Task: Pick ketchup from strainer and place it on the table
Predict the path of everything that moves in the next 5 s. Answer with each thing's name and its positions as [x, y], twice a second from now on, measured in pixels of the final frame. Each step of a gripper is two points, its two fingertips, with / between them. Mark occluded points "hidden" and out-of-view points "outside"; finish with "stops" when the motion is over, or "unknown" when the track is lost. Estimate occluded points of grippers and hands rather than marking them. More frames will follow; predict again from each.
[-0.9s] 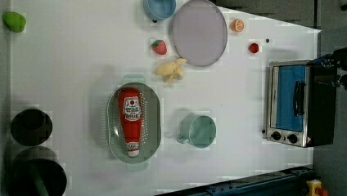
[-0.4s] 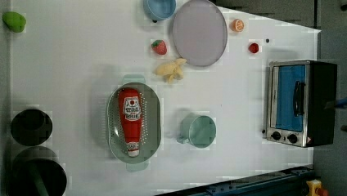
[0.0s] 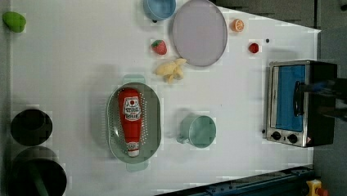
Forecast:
red ketchup bottle: [131, 120] [131, 120] [131, 120] [131, 120] [131, 120] [131, 120] [131, 119] [141, 123] [164, 120] [201, 110] [255, 81]
robot gripper: [301, 88]/[318, 110] [210, 108]/[242, 117] [158, 137]/[192, 140] [137, 135]/[164, 136] [127, 127]/[150, 127] [123, 125]/[143, 126] [122, 122]/[138, 123] [132, 126]/[148, 127] [155, 121]/[171, 123] [191, 109]/[208, 110] [246, 82]/[262, 83]

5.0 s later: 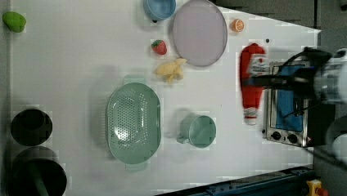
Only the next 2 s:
red ketchup bottle: [252, 81] [288, 82] [265, 98] [235, 98] [224, 100]
robot gripper: [242, 82]/[259, 83] [281, 80]/[296, 82] [259, 95]/[272, 96] [234, 96]/[248, 100] [237, 97]/[255, 103]

